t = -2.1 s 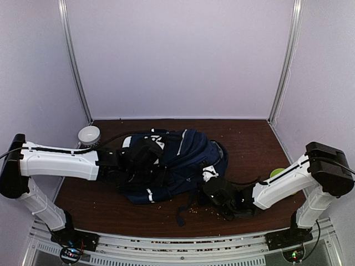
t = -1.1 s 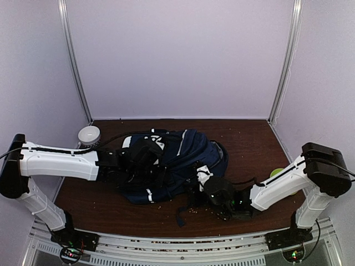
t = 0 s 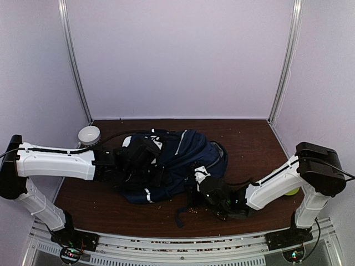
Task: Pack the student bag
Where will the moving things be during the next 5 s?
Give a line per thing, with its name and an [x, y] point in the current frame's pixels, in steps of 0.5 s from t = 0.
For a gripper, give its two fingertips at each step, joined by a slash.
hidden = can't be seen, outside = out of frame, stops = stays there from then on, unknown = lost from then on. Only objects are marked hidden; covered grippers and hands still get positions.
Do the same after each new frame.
right gripper: [185, 182]/[187, 180] [187, 184]/[190, 182] [191, 185]/[194, 183] [184, 184]/[187, 181] [183, 182]/[186, 180] [184, 182]/[187, 180] [189, 183]/[192, 181] [201, 185]/[204, 182] [192, 186]/[195, 182] [183, 185]/[186, 182] [182, 184]/[185, 181]

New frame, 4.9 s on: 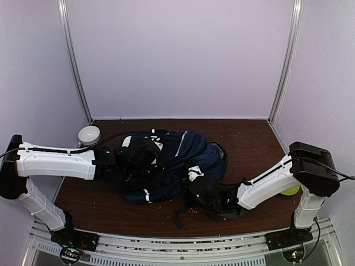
left gripper: [165, 184]/[168, 180] [165, 184]/[168, 180] [166, 185]/[169, 181] [167, 186]/[170, 182] [168, 186]/[170, 182] [168, 186]/[170, 182] [168, 186]/[171, 182] [169, 186]/[172, 182] [169, 187]/[172, 182] stops
right gripper: [181, 184]/[185, 181] [188, 185]/[191, 182] [198, 187]/[201, 184] [205, 186]/[208, 183] [194, 185]/[198, 183] [185, 185]/[188, 182] [186, 185]/[189, 182] [196, 186]/[200, 183] [192, 188]/[196, 185] [194, 188]/[198, 185] [202, 188]/[205, 186]

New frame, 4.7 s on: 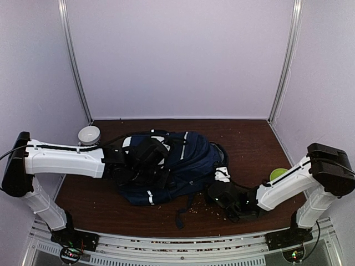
left gripper: [170, 187]/[173, 182] [174, 188]/[176, 183] [177, 188]/[180, 184] [179, 187]/[182, 183] stops

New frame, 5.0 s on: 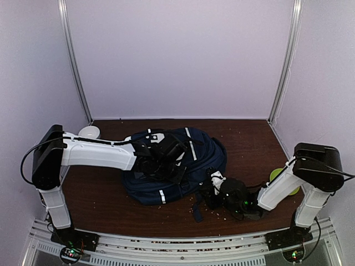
navy blue backpack: [172, 165] [172, 165] [172, 165] [172, 165] [172, 165] [172, 165] [172, 167] [169, 172] [164, 174] [163, 175] [171, 169]
left gripper: [181, 185]/[184, 181] [181, 185]/[184, 181] [181, 185]/[184, 181] [181, 185]/[184, 181] [180, 185]/[183, 181] [178, 186]/[180, 182] [173, 191]/[176, 188] [161, 200]/[164, 196] [153, 204]/[156, 200] [136, 203]/[138, 198] [127, 186]/[127, 181]
right gripper: [197, 188]/[201, 185] [197, 187]/[201, 185] [199, 187]/[202, 184] [199, 186]/[202, 184] [203, 184]/[206, 182] [214, 178]/[217, 176] [221, 178]/[224, 176] [222, 185]/[225, 183] [219, 190]/[222, 187] stops

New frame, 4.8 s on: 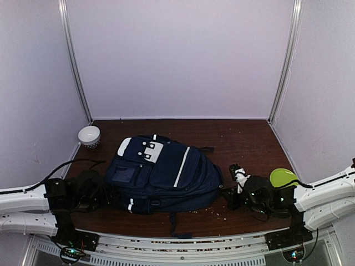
navy blue backpack: [163, 175] [188, 159] [202, 149] stops
left gripper: [118, 199]/[118, 193] [145, 161]/[145, 156] [158, 134]/[158, 130] [175, 156]/[173, 146] [181, 167]/[181, 156] [183, 172]/[186, 163] [186, 172]/[188, 166] [185, 172]/[187, 168] [182, 171]/[184, 167] [180, 169]/[181, 165] [178, 168]/[180, 164]
right gripper: [219, 191]/[221, 189] [216, 188]/[219, 186] [210, 184]/[213, 182] [207, 182]/[210, 180] [206, 182]/[209, 180] [206, 182]/[209, 180] [206, 182]/[210, 179] [214, 184]/[218, 181] [218, 190]/[222, 188] [207, 192]/[211, 189] [203, 184]/[208, 182]

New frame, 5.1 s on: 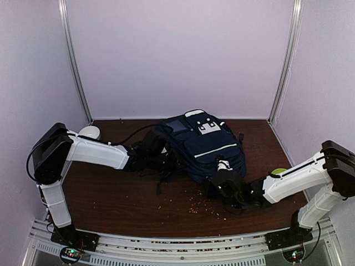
navy blue backpack: [201, 149] [202, 151] [201, 151] [201, 151] [201, 151] [200, 152] [196, 154] [187, 155] [191, 150] [194, 147] [194, 147]
left gripper: [178, 168]/[180, 164] [176, 168]/[178, 164] [176, 168]/[177, 164] [176, 168]/[177, 164] [176, 168]/[177, 164] [175, 168]/[177, 164] [169, 168]/[170, 165] [153, 166]/[154, 162] [153, 151]/[153, 147] [159, 143]/[159, 139] [183, 157]/[178, 149]
right gripper: [203, 182]/[208, 179] [225, 183]/[230, 180] [207, 185]/[212, 181] [203, 182]/[208, 179] [207, 181]/[210, 179] [215, 181]/[217, 179] [228, 182]/[231, 180] [226, 182]/[229, 180] [222, 179]/[225, 177] [218, 177]/[221, 175] [216, 177]/[219, 175]

